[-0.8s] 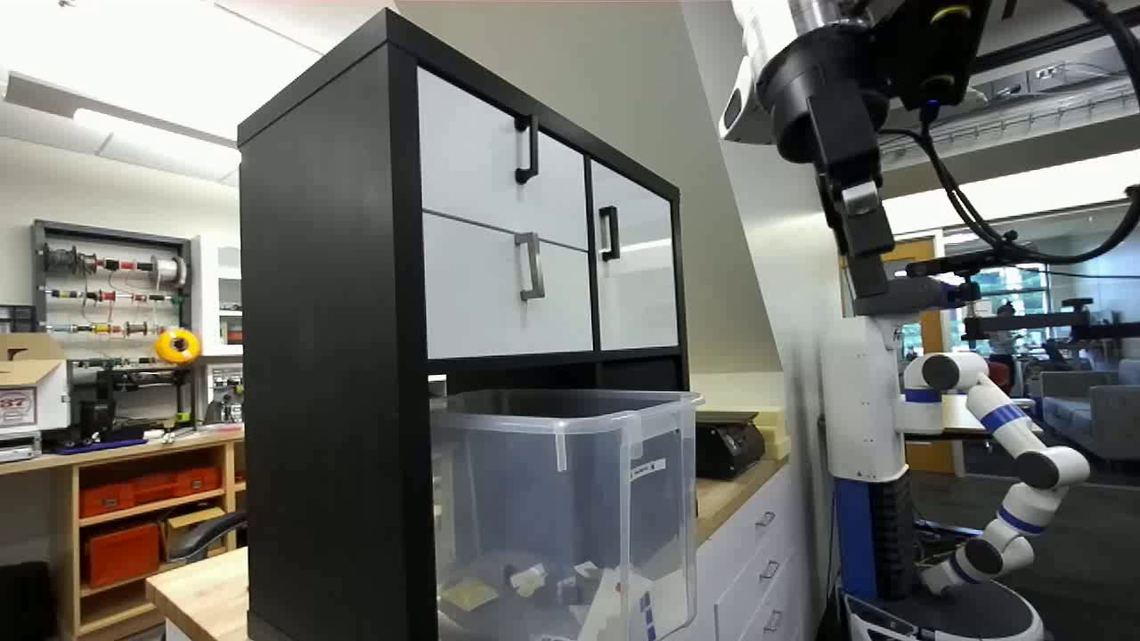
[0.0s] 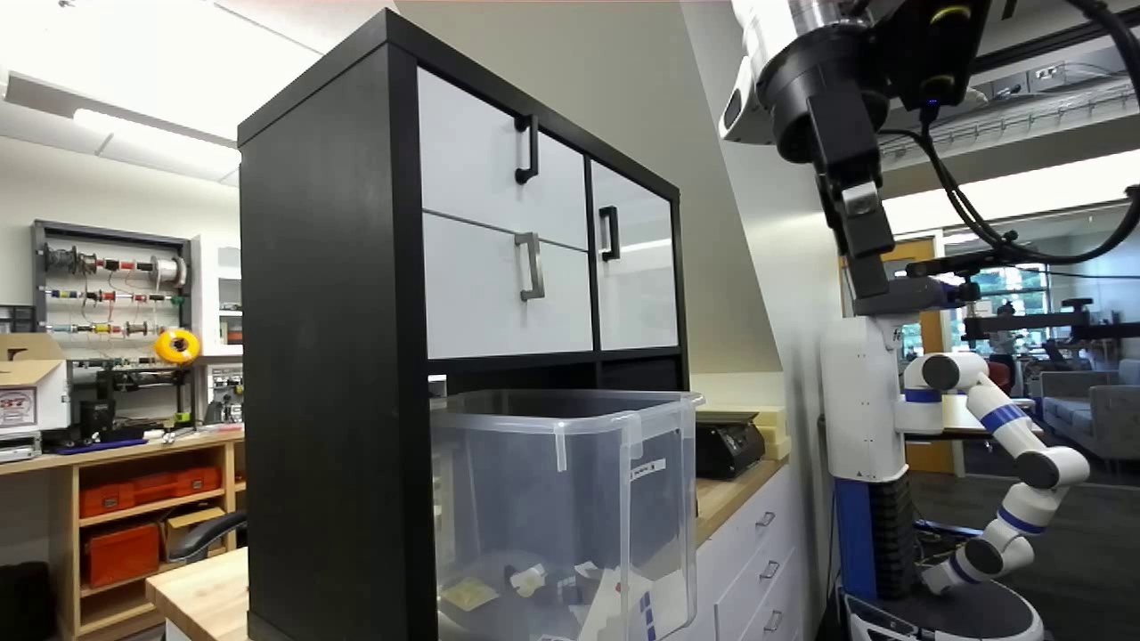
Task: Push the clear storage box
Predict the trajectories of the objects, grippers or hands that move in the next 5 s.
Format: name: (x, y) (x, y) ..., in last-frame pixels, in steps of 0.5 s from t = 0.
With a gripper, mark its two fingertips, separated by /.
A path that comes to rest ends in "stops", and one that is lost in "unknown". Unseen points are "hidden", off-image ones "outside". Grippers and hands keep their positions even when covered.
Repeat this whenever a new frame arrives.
gripper: (870, 297)/(871, 261) (868, 299)/(868, 264) (819, 361)/(807, 344) (766, 413)/(752, 413) (744, 425)/(728, 430) (745, 427)/(729, 431) (720, 440)/(702, 455) (717, 472)/(700, 493) (701, 496)/(692, 506) (655, 492)/(654, 493) (624, 487)/(623, 488)

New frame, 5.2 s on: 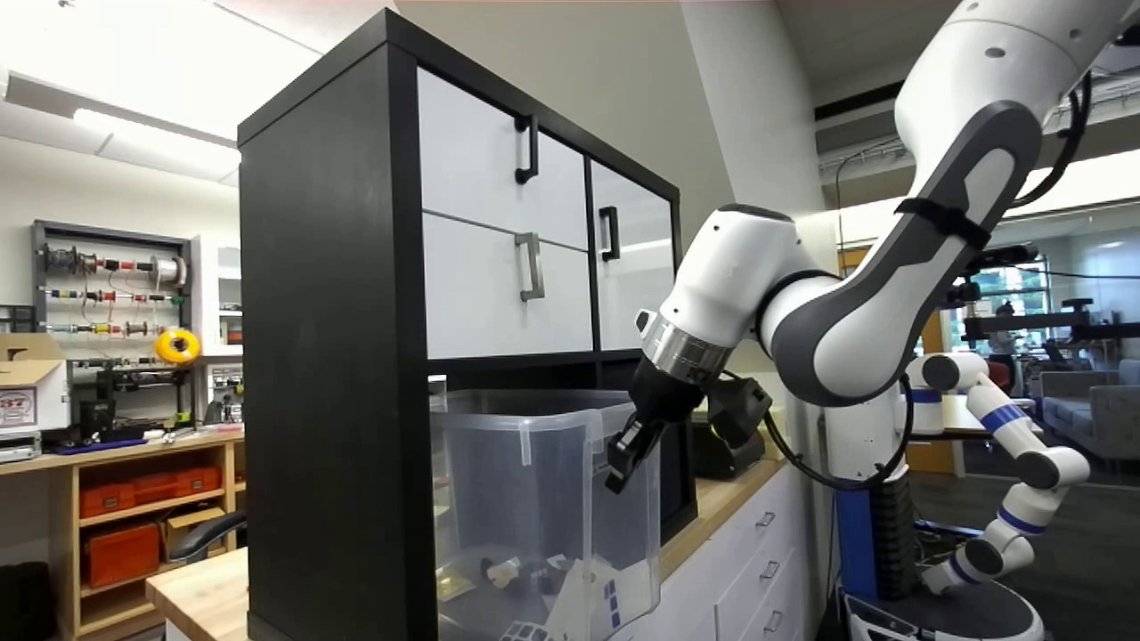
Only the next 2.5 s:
clear plastic storage box: (518, 520) (496, 516) (476, 513) stops
gripper: (613, 487)/(612, 488) (585, 486)/(584, 487) (557, 486)/(555, 487) (574, 500)/(560, 514) (634, 507)/(607, 539) (660, 498)/(632, 534)

